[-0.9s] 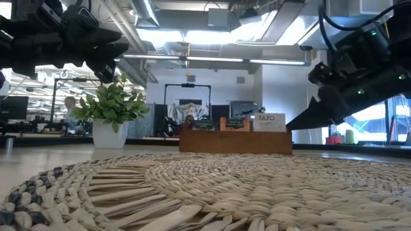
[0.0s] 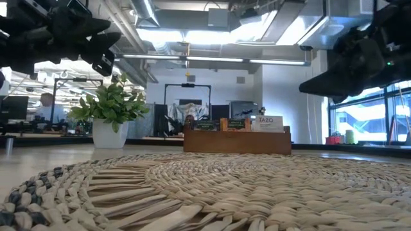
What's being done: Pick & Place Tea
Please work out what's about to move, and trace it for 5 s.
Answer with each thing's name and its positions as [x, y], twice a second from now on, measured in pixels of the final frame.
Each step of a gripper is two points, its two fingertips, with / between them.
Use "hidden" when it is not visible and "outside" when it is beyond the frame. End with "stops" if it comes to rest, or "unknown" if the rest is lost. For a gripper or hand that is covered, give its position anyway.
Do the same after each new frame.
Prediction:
robot's left gripper: [120, 35]/[110, 26] [114, 36]/[105, 27] [106, 40]/[98, 32] [102, 41]/[93, 33] [103, 48]/[96, 40] [112, 61]/[109, 55] stops
robot's right gripper: [299, 88]/[298, 90] [307, 87]/[307, 89] [317, 83]/[317, 85] [324, 70]/[323, 72] [337, 62]/[333, 65] [335, 64]/[332, 67] [324, 67]/[322, 68] stops

